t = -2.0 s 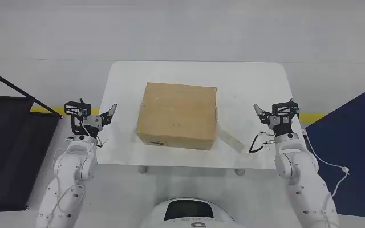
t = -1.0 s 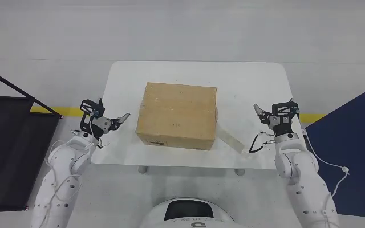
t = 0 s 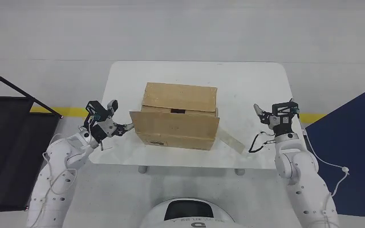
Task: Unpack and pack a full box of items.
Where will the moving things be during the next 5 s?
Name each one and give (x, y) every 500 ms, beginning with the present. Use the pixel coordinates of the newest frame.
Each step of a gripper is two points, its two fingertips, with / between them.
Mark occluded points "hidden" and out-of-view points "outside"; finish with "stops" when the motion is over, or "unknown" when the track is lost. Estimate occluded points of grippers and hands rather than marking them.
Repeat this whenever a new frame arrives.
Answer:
robot's left gripper: (116, 101)/(139, 125) (114, 110)/(135, 138) (108, 109)/(131, 137) (102, 105)/(128, 131) (102, 105)/(128, 131) (102, 105)/(128, 131) (102, 105)/(128, 131) (102, 105)/(128, 131) (102, 105)/(128, 131) (102, 105)/(128, 131) (117, 92)/(142, 126)
robot's right gripper: (252, 104)/(289, 99) (252, 104)/(289, 99) (252, 104)/(289, 99) (252, 101)/(288, 96) (237, 91)/(270, 83) (213, 118)/(239, 96) (209, 114)/(236, 92) (208, 91)/(241, 70) (210, 62)/(241, 46) (210, 73)/(237, 58) (230, 112)/(252, 91)

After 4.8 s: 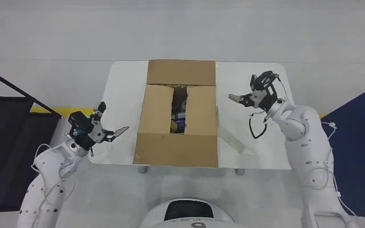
robot's left gripper: (103, 102)/(129, 129) (149, 92)/(163, 127) (171, 88)/(182, 119) (187, 75)/(203, 110) (208, 79)/(218, 115) (209, 72)/(220, 107) (102, 66)/(142, 89) (87, 78)/(127, 97) (98, 90)/(132, 108) (101, 94)/(134, 111) (102, 94)/(135, 111)
robot's right gripper: (227, 96)/(250, 77) (229, 116)/(252, 95) (223, 117)/(245, 95) (211, 123)/(230, 99) (260, 117)/(281, 100) (271, 124)/(294, 103) (228, 115)/(250, 85) (217, 119)/(239, 87) (178, 125)/(192, 90) (173, 117)/(184, 86) (160, 109)/(177, 77)

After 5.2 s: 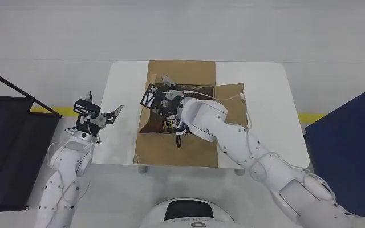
robot's left gripper: (89, 92)/(125, 107) (72, 95)/(110, 106) stops
robot's right gripper: (149, 110)/(166, 76) (134, 117)/(143, 84) (131, 113)/(146, 78) (176, 122)/(187, 99) (182, 119)/(196, 95) (182, 121)/(197, 94) (182, 121)/(197, 94) (182, 121)/(197, 94) (182, 123)/(195, 96) (181, 132)/(187, 111) (185, 130)/(188, 113)

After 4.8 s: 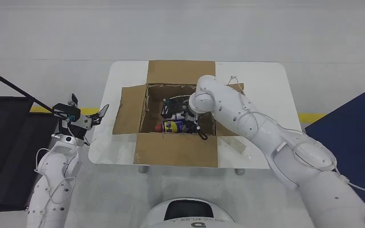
blue WD-40 spray can: (178, 126) (179, 125) (179, 124) (178, 120) (182, 120) (186, 122) (189, 123) (188, 123) (187, 124) (186, 122) (185, 119)
robot's right gripper: (184, 131)/(187, 115) (185, 132)/(188, 116) (186, 130)/(187, 117) (182, 124)/(183, 112) (185, 122)/(186, 111) (190, 124)/(193, 110) (186, 128)/(194, 99) (182, 124)/(184, 109) (181, 128)/(183, 113) stops

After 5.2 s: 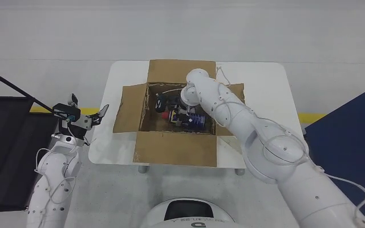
blue WD-40 spray can: (185, 119) (180, 113) (184, 110) (187, 110) (224, 84) (283, 76) (277, 83) (277, 92) (271, 99) (263, 105) (251, 109)
robot's right gripper: (177, 123)/(179, 110) (171, 118)/(171, 104) (179, 114)/(182, 96) (182, 114)/(186, 97) (221, 89)/(229, 70) (284, 75)/(296, 64) (279, 79)/(288, 75) (280, 87)/(288, 85) (273, 93)/(281, 91) (263, 97)/(269, 98) (263, 101)/(263, 101)

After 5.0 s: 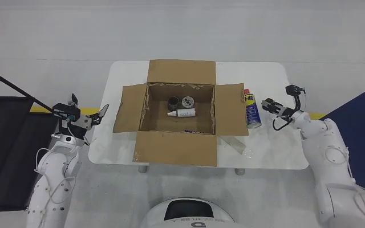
blue WD-40 spray can: (251, 109) hidden hidden hidden (252, 111) (260, 110) (266, 110) (269, 109) (266, 110) stops
robot's right gripper: (263, 101)/(263, 101) (264, 94)/(269, 95) (274, 84)/(279, 79) (273, 76)/(274, 69) (254, 72)/(253, 64) (264, 67)/(263, 64) (284, 81)/(284, 95) (280, 86)/(285, 101) (281, 83)/(289, 95) (272, 79)/(279, 86) (253, 80)/(262, 77)

